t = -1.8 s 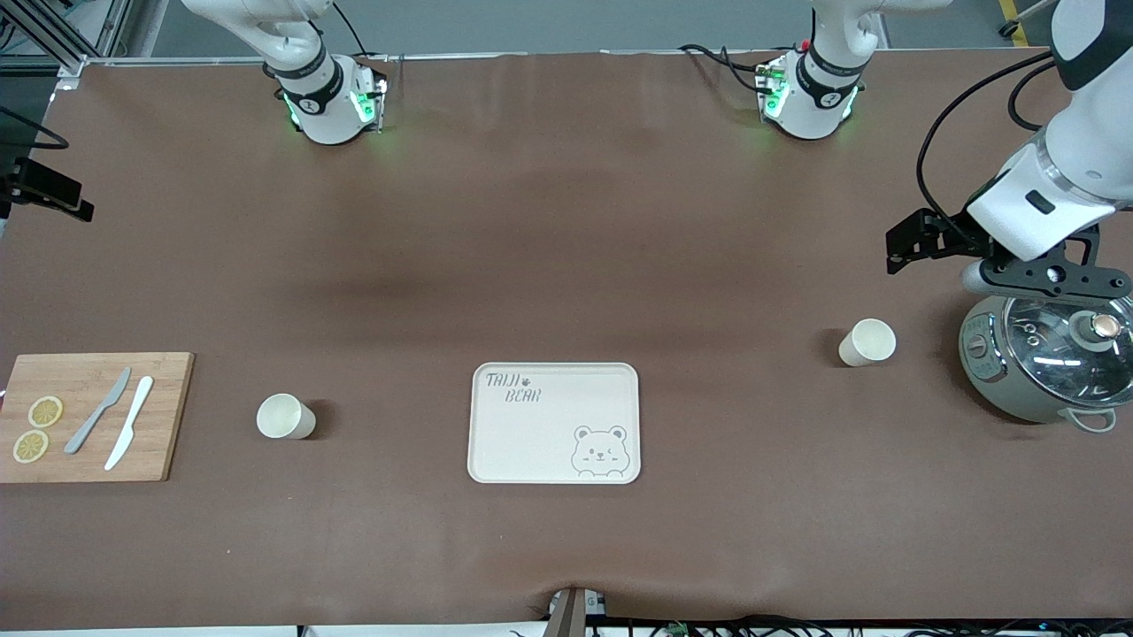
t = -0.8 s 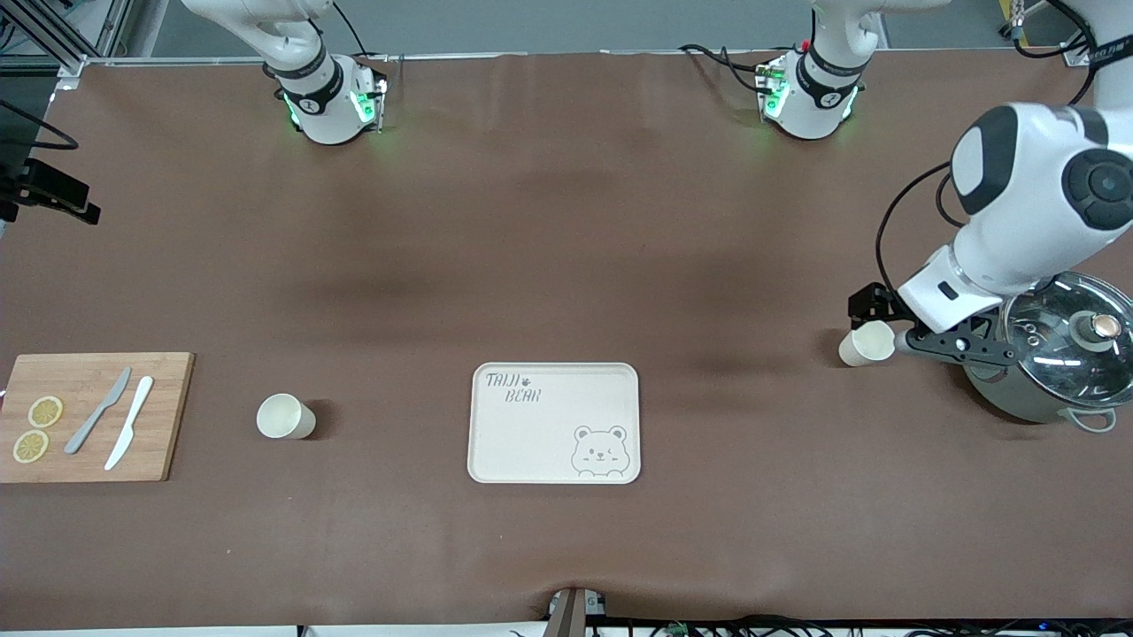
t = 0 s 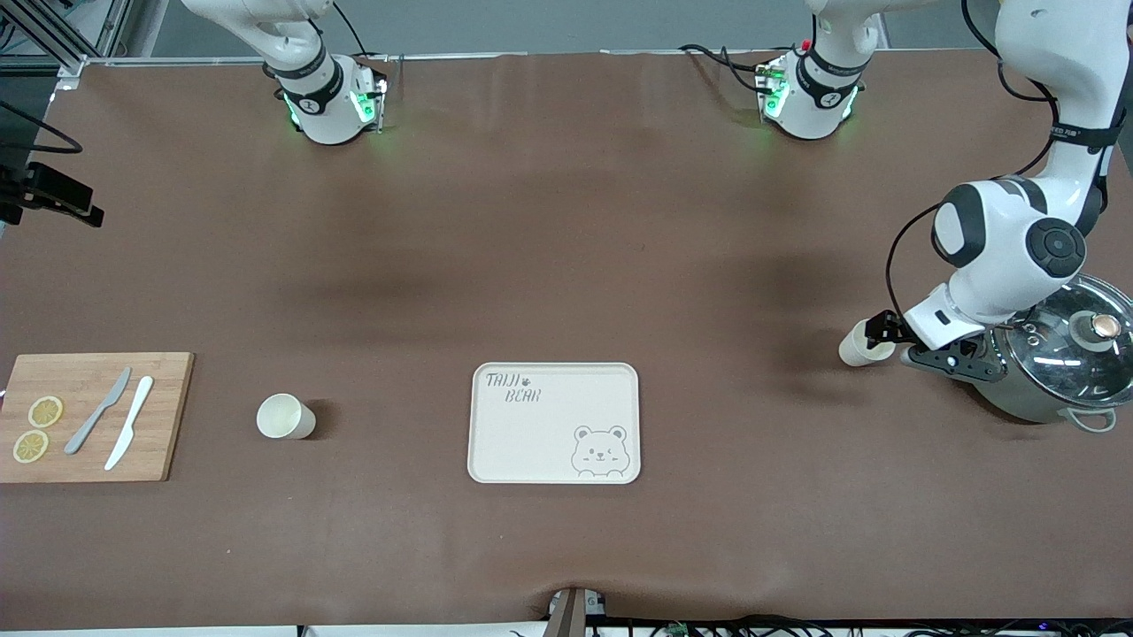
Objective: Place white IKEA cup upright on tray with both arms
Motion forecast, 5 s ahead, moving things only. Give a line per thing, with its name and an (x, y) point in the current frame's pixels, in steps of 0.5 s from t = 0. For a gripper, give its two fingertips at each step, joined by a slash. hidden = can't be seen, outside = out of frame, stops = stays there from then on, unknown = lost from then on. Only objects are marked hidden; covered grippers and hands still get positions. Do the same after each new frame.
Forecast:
white cup: (867, 341) (867, 341) (867, 341) (864, 342) (789, 349) (714, 356) (643, 364) (623, 378) (603, 391) (586, 404) (586, 407)
robot's left gripper: (871, 345)/(921, 358) (878, 343)/(927, 356) (870, 340)/(917, 353) (876, 344)/(900, 350) (883, 355)/(885, 355) (780, 367)/(782, 367) (657, 363)/(659, 362) (609, 381)/(611, 380) (605, 397)/(607, 396) (602, 400)/(604, 400) (591, 407)/(621, 398)
robot's right gripper: (24, 218)/(99, 220) (18, 224)/(94, 226) (10, 222)/(87, 224) (6, 219)/(83, 222) (10, 216)/(86, 219) (50, 243)/(119, 247) (69, 305)/(132, 311) (114, 351)/(170, 356) (145, 391)/(197, 396) (175, 409)/(225, 413) (195, 420)/(243, 424)

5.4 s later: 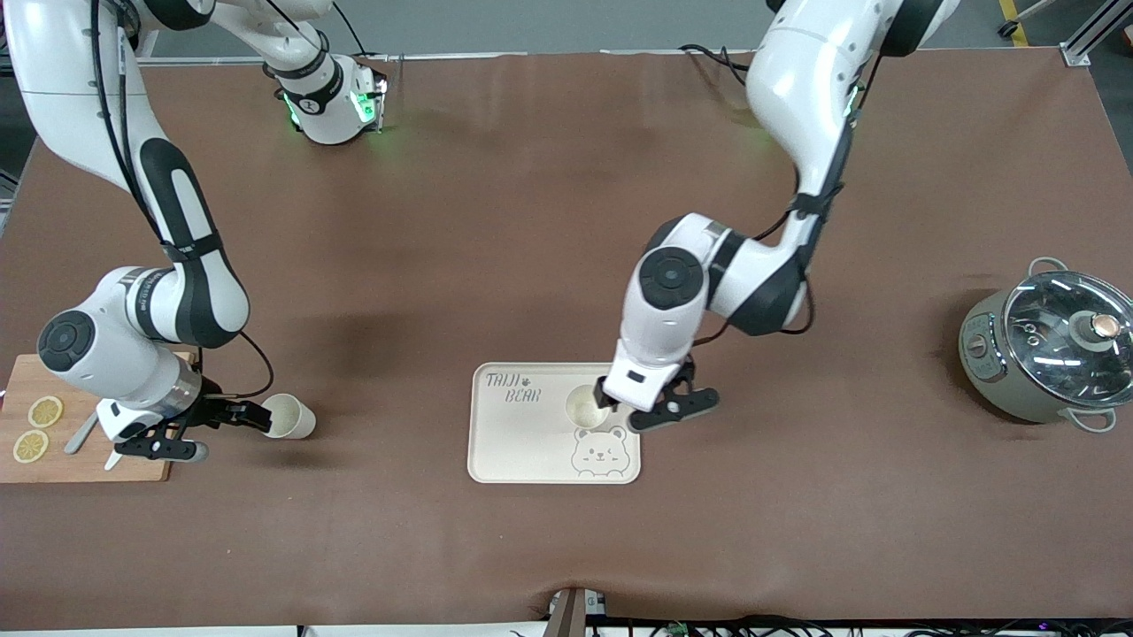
white cup: (285, 418) (285, 418) (285, 418) (285, 418) (283, 420) (280, 425) (277, 425) (336, 431) (410, 439) (471, 436) (496, 424)
robot's left gripper: (611, 405)/(661, 389) (740, 420)/(798, 414) (816, 432)/(875, 433) (847, 421)/(909, 424) (923, 336)/(993, 337) (919, 285)/(993, 292) (928, 271)/(1003, 279) (944, 258)/(1022, 268) (942, 241)/(1019, 256) (947, 241)/(1026, 256) (951, 243)/(1031, 257)
robot's right gripper: (218, 424)/(265, 427) (237, 422)/(283, 425) (242, 421)/(286, 424) (244, 423)/(288, 426) (252, 425)/(283, 427) (268, 427)/(269, 427) (266, 428)/(268, 428) (271, 435)/(273, 436) (394, 438)/(396, 439) (469, 428)/(471, 429) (494, 416)/(495, 417)

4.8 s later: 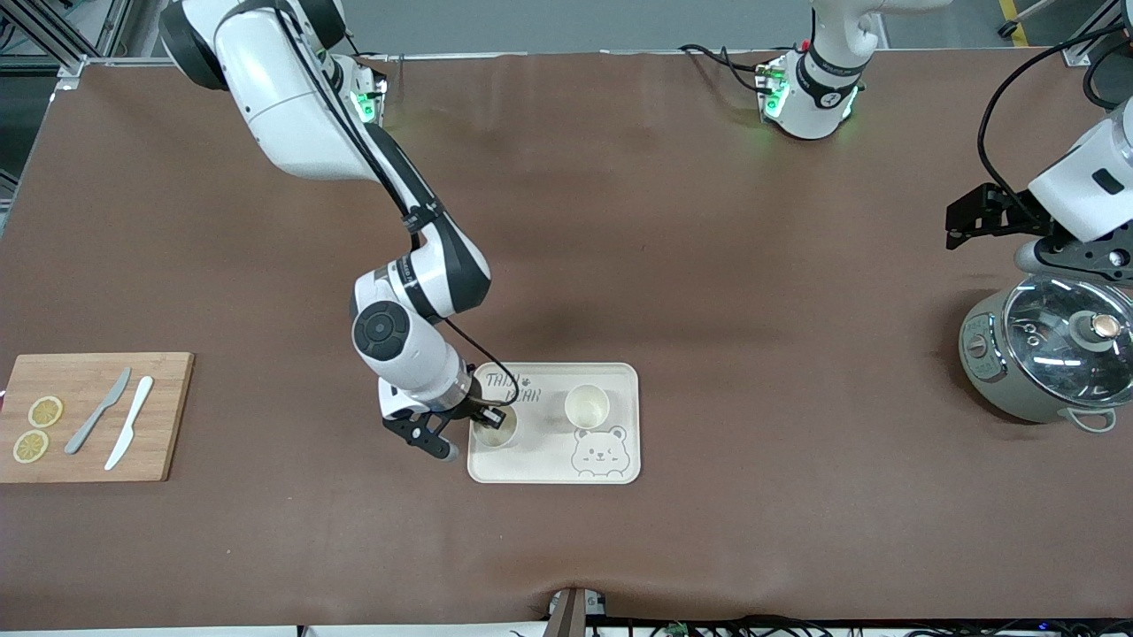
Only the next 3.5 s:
robot's right gripper: (488, 420)/(490, 421) (493, 415)/(495, 416) (492, 416)/(495, 417) (464, 407)/(492, 421) (338, 312)/(393, 338) (109, 250)/(172, 266) (82, 313)/(145, 324) (87, 334)/(149, 344)

